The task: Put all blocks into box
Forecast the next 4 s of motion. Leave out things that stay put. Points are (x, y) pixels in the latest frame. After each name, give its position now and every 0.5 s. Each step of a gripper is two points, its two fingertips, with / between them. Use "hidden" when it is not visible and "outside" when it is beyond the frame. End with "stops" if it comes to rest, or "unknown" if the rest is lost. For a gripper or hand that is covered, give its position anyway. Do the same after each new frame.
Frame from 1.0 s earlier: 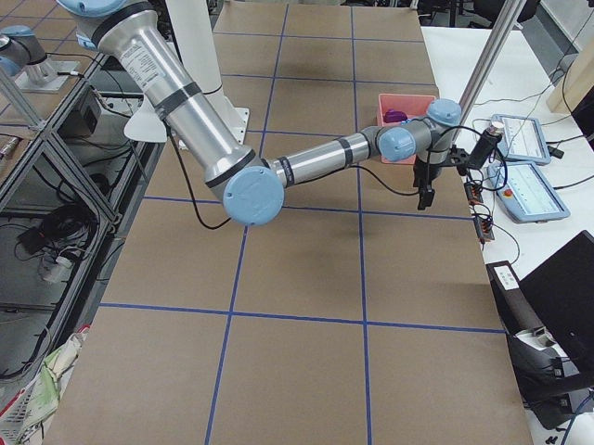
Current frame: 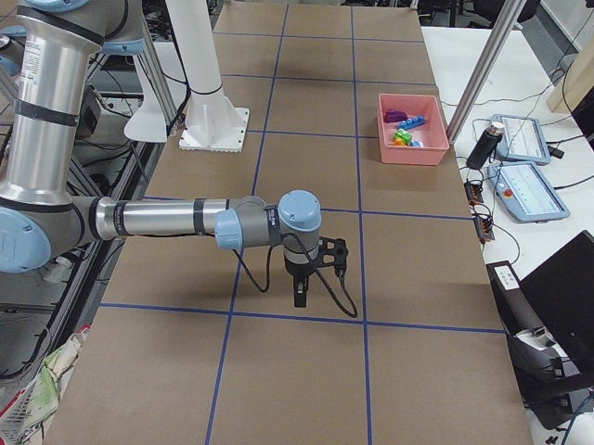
robot's right gripper: (303, 272)/(302, 303) (299, 273)/(297, 304) (304, 269)/(303, 299) (310, 264)/(310, 295) (311, 261)/(312, 292) (313, 260)/(314, 290) stops

